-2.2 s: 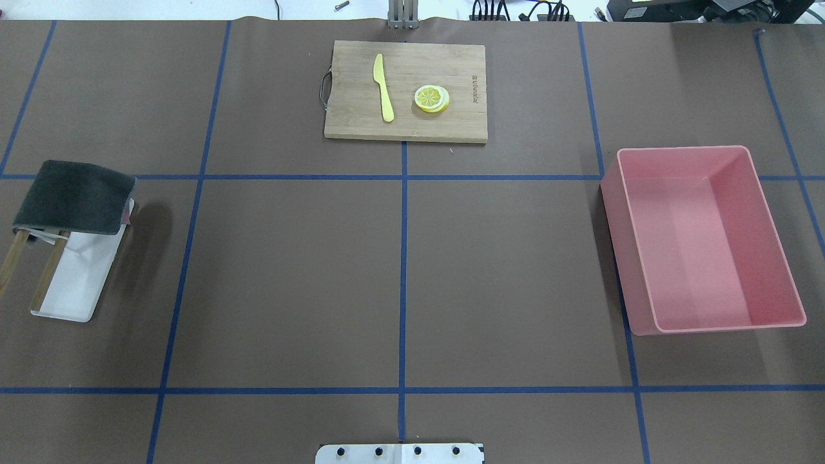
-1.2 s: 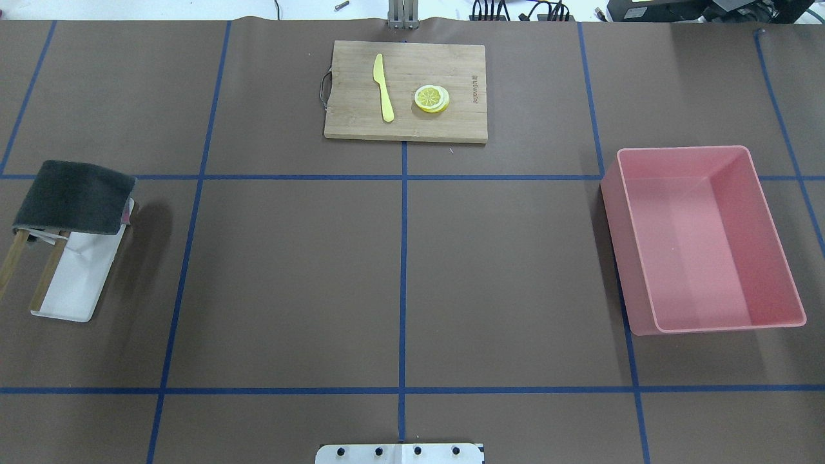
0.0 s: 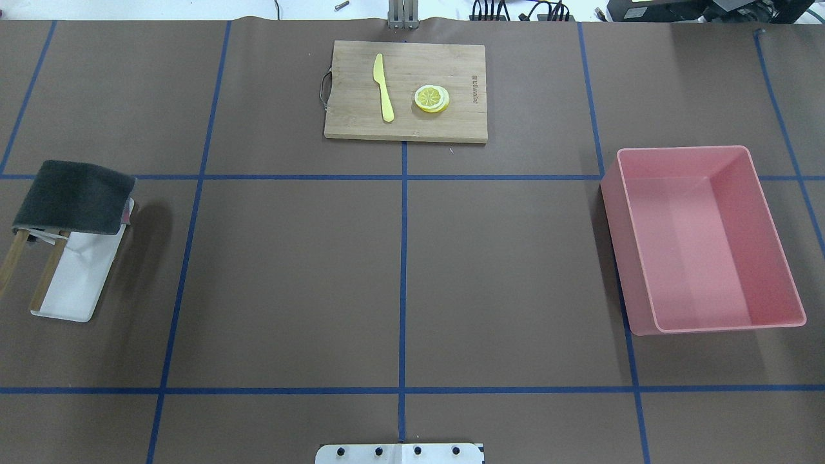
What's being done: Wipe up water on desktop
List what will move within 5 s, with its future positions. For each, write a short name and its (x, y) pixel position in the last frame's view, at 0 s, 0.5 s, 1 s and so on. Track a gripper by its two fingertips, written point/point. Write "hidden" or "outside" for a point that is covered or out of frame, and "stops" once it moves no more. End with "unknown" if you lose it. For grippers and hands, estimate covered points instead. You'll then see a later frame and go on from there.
robot's left gripper: outside outside outside outside outside/(22, 184) outside/(24, 198) (3, 205)/(25, 202) (11, 208)/(29, 206) (19, 211)/(33, 210) (27, 211)/(28, 211) (27, 212)/(28, 211)

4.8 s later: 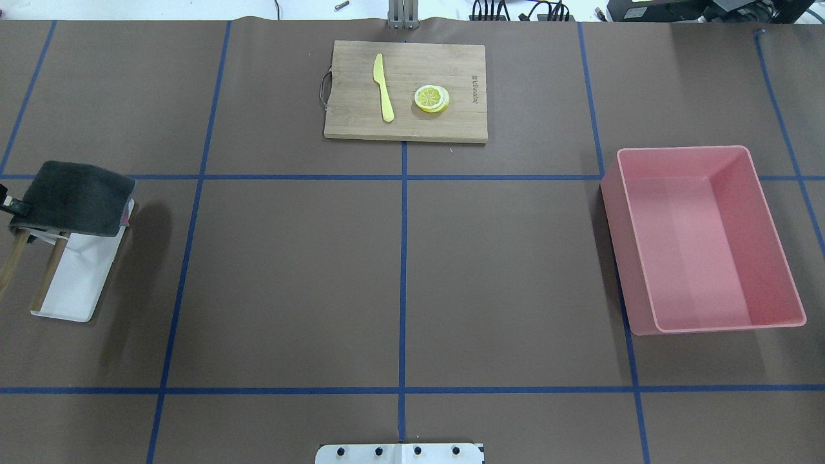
dark grey cloth: (74, 200) (70, 202) (82, 186) (122, 129) (178, 99) (256, 106) (329, 129) (382, 153) (419, 187) (426, 208) (432, 227)
robot's left gripper: (27, 212)/(28, 211) (32, 212)/(32, 212) (50, 179)/(51, 178) (87, 112)/(87, 111) (151, 79)/(152, 78) (237, 77)/(237, 76) (324, 102)/(325, 101) (381, 124)/(382, 122) (419, 156)/(420, 154) (435, 183)/(436, 182) (436, 199)/(437, 198)
robot's right gripper: outside outside outside outside (747, 135)/(788, 118) (603, 162)/(646, 131) (489, 205)/(530, 167) (446, 230)/(487, 188) (432, 238)/(473, 195) (431, 236)/(472, 194) (434, 231)/(468, 196)

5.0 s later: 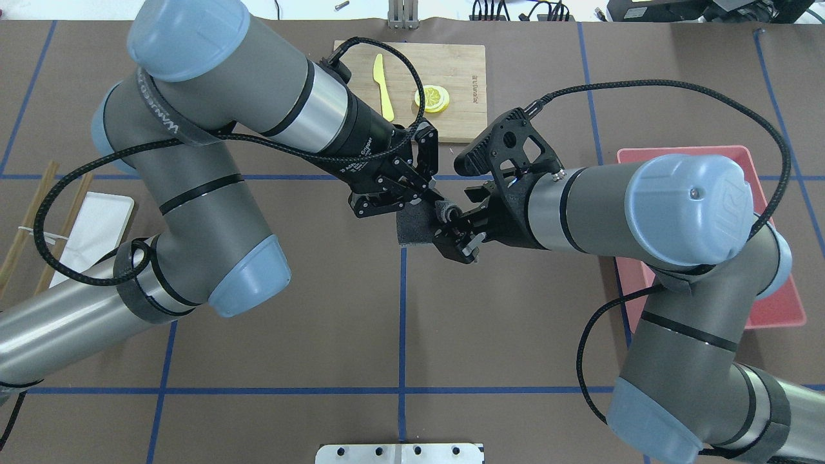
dark grey cloth: (432, 227) (437, 225) (443, 222) (454, 212) (495, 200) (531, 203) (554, 217) (549, 245) (528, 281) (497, 323) (493, 322)
robot's left gripper: (436, 199)/(437, 198) (435, 200)/(436, 199) (434, 198)/(435, 196) (407, 185)/(435, 153) (323, 152)/(364, 101) (242, 110)/(286, 67) (210, 103)/(255, 62) (203, 108)/(248, 69) (191, 107)/(236, 71) (180, 100)/(225, 63) (180, 101)/(226, 64)
robot's right gripper: (434, 231)/(468, 196) (438, 224)/(459, 203) (446, 215)/(449, 213) (455, 213)/(457, 211) (500, 193)/(502, 192) (541, 196)/(542, 194) (556, 209)/(558, 207) (545, 243)/(546, 242) (517, 286)/(518, 284) (491, 323)/(492, 321) (491, 310)/(492, 309)

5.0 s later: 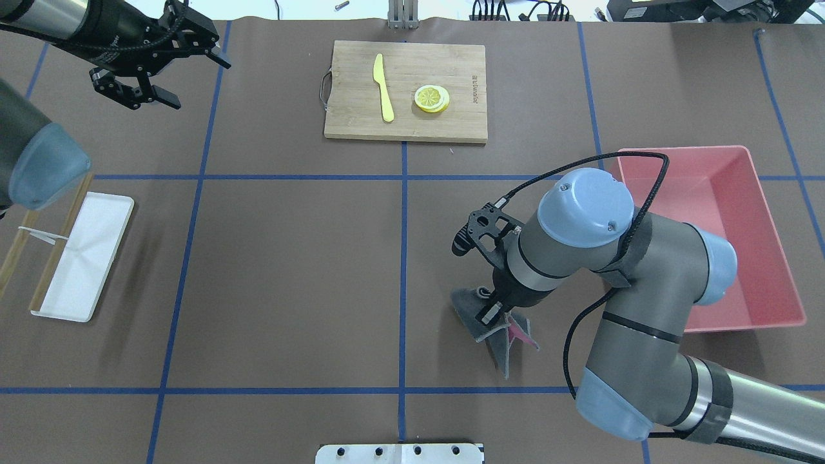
dark grey cloth: (492, 325) (499, 282) (511, 253) (524, 227) (530, 228) (526, 267) (522, 306) (528, 285) (540, 233) (548, 180) (559, 123)
robot's left gripper: (180, 101)/(226, 64) (182, 101)/(227, 65) (184, 101)/(229, 64) (182, 103)/(227, 66) (174, 102)/(220, 68) (141, 94)/(189, 72) (94, 101)/(144, 85) (83, 103)/(134, 88) (82, 103)/(132, 87) (74, 102)/(125, 86) (72, 102)/(122, 85)
robot's right gripper: (490, 313)/(492, 311) (502, 263)/(503, 261) (531, 208)/(532, 207) (541, 187)/(542, 186) (525, 215)/(527, 214) (510, 264)/(512, 263) (517, 306)/(519, 305) (530, 274)/(532, 273) (544, 218)/(545, 217) (555, 165)/(557, 164) (553, 109)/(555, 108)

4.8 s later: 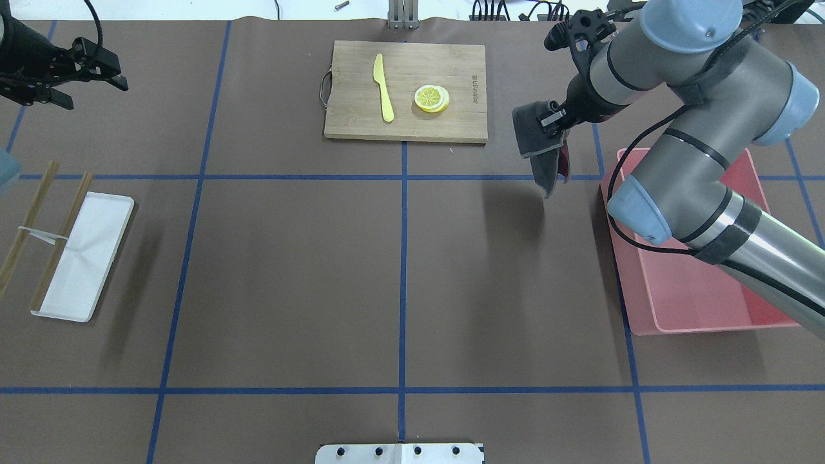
dark grey cloth: (543, 144) (591, 82) (704, 100) (713, 181) (697, 242) (681, 260) stops
robot's left gripper: (72, 102)/(123, 85) (72, 103)/(122, 86) (71, 104)/(122, 86) (71, 104)/(121, 87) (71, 105)/(121, 88) (66, 109)/(117, 93) (9, 112)/(62, 96) outside outside outside outside
robot's right gripper: (549, 132)/(551, 131) (598, 66)/(601, 65) (719, 87)/(721, 87) (727, 172)/(729, 172) (733, 215)/(736, 215) (736, 212)/(779, 210) (775, 194)/outside outside outside outside outside

